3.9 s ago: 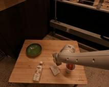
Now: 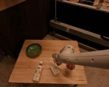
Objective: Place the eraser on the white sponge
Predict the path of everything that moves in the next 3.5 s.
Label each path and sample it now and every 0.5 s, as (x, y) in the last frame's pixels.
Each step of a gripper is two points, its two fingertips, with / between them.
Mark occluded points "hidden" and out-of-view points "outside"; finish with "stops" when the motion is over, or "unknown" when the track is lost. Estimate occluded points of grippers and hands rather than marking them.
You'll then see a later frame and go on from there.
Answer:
dark rectangular eraser: (57, 59) (57, 59) (57, 60) (57, 62) (56, 64) (56, 65) (56, 66) (56, 67)
robot's right gripper: (55, 60)/(58, 58) (55, 60)/(58, 58) (55, 60)/(58, 58) (54, 63)/(57, 61) (54, 64)/(57, 63) (54, 66)/(57, 64) (54, 67)/(57, 65) (53, 68)/(58, 65)

